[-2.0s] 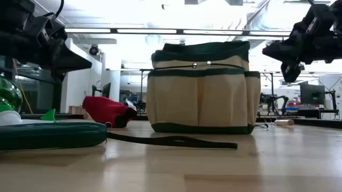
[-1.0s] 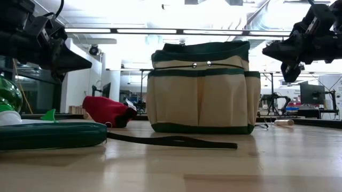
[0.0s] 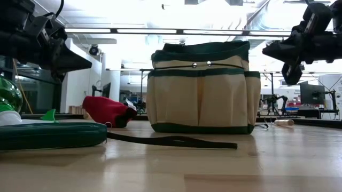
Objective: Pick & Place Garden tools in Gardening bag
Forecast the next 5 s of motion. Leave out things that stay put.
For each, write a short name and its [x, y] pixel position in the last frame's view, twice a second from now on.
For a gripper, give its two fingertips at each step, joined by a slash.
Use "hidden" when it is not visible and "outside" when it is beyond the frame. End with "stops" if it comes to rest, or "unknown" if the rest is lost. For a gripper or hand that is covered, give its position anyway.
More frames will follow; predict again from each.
green-handled pruning shears: [236, 123] [236, 123] [236, 123] [236, 123] [236, 123] [236, 123] [236, 123] [236, 123] [236, 123] hidden [238, 113]
robot's right gripper: [262, 53]/[262, 53] [265, 51]/[265, 52] [265, 64]/[265, 64] [261, 84]/[261, 84] [264, 112]/[270, 113] [259, 127]/[267, 127] [259, 129]/[266, 129] [261, 129]/[263, 129] [262, 129]/[263, 129] [262, 112]/[262, 112] [256, 84]/[256, 84]

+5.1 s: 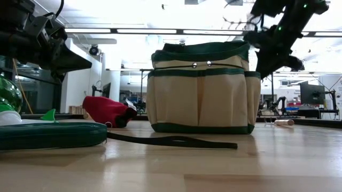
green-handled pruning shears: [238, 113] [240, 97] [253, 87] [235, 67] [250, 50] [251, 40] [269, 32] [283, 23] [263, 4] [256, 13] [249, 21]
robot's right gripper: [255, 79]/[255, 79] [249, 49]/[249, 49] [246, 32]/[246, 32] [246, 7]/[246, 7] outside outside outside outside outside outside outside

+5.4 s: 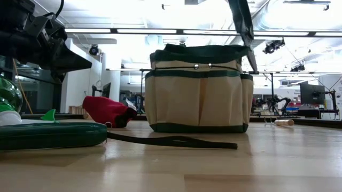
green-handled pruning shears: [244, 28] [243, 30] [243, 32] [241, 33] [237, 31] [235, 32] [238, 36] [241, 34] [244, 38] [246, 42] [248, 53]

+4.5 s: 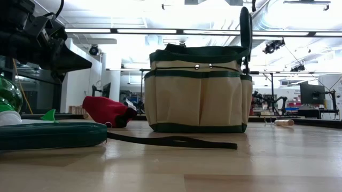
green-handled pruning shears: [246, 42] [248, 53] [246, 61] [241, 63] [227, 67] [228, 67] [230, 70] stops
beige and green gardening bag: [198, 89] [198, 89] [198, 89] [196, 89] [188, 89] [185, 89] stops
robot's right gripper: outside outside outside/[253, 0] [237, 3]/[237, 3] [229, 4]/[229, 4] [223, 6]/[223, 6] [216, 27]/[216, 27] [211, 31]/[210, 34] [220, 22]/[222, 36] [267, 24]/[274, 40] [310, 33]/[331, 46]

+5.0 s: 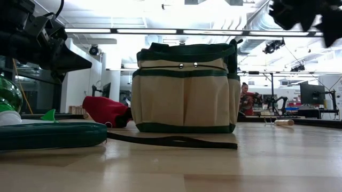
robot's left gripper: [91, 67]/[91, 67] [91, 67]/[91, 67] [91, 67]/[91, 67] [91, 67]/[91, 67] [91, 67]/[91, 67] [91, 67]/[91, 67] [91, 67]/[91, 67] [91, 67]/[91, 67] [92, 67]/[91, 67] [91, 64]/[91, 63] [89, 25]/[89, 25]
robot's right gripper: [310, 33]/[331, 46] outside outside outside outside outside outside outside outside outside outside

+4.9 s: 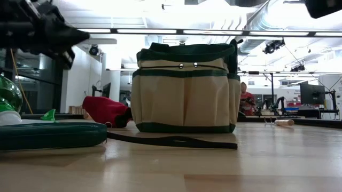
small wooden-handled trowel: [256, 1] [239, 5] [222, 10] [218, 12] [217, 12] [215, 12] [215, 12] [214, 13] [214, 13] hidden hidden
robot's left gripper: [89, 35]/[89, 35] outside outside outside outside outside/[229, 5] outside/[231, 3] outside/[229, 7] outside/[231, 8] outside/[233, 2] outside
robot's right gripper: outside outside [218, 8]/[221, 13] [213, 16]/[216, 20] [213, 14]/[216, 18] [213, 13]/[215, 18] [213, 13]/[215, 18] [211, 13]/[214, 17] [212, 12]/[214, 17] [211, 9]/[215, 16] [226, 8]/[232, 19]

